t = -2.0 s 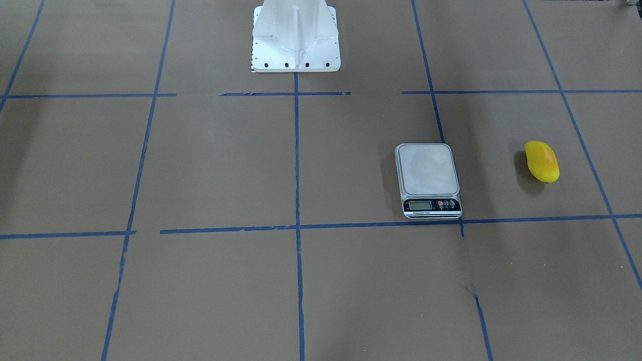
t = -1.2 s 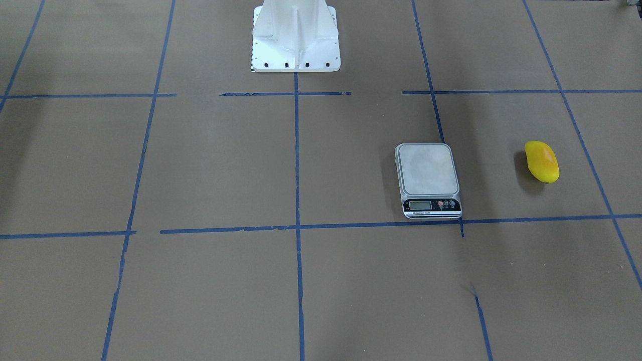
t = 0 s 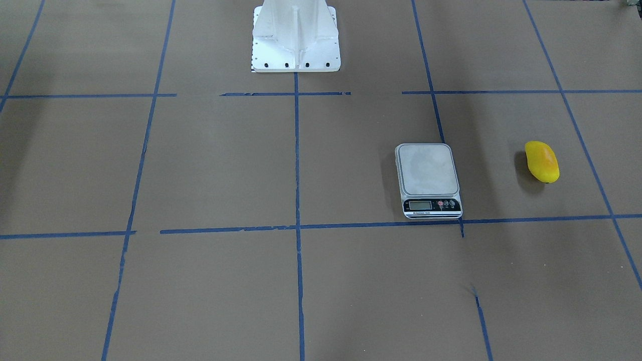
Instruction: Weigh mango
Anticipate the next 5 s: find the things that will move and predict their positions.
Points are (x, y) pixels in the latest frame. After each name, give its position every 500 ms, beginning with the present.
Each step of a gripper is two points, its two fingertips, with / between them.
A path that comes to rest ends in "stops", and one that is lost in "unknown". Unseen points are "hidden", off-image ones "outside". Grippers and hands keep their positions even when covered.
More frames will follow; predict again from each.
yellow mango: (542, 161) (542, 161) (542, 161) (539, 161) (536, 160) (500, 159) (466, 158) (441, 160) (429, 161) (432, 162) (434, 163)
black robot gripper: outside outside (544, 158)/(546, 150) (534, 162)/(535, 152) (523, 165)/(524, 154) (487, 164)/(489, 153) (453, 164)/(455, 153) (428, 165)/(430, 154) (421, 167)/(423, 156) (434, 169)/(436, 158) (447, 171)/(448, 161)

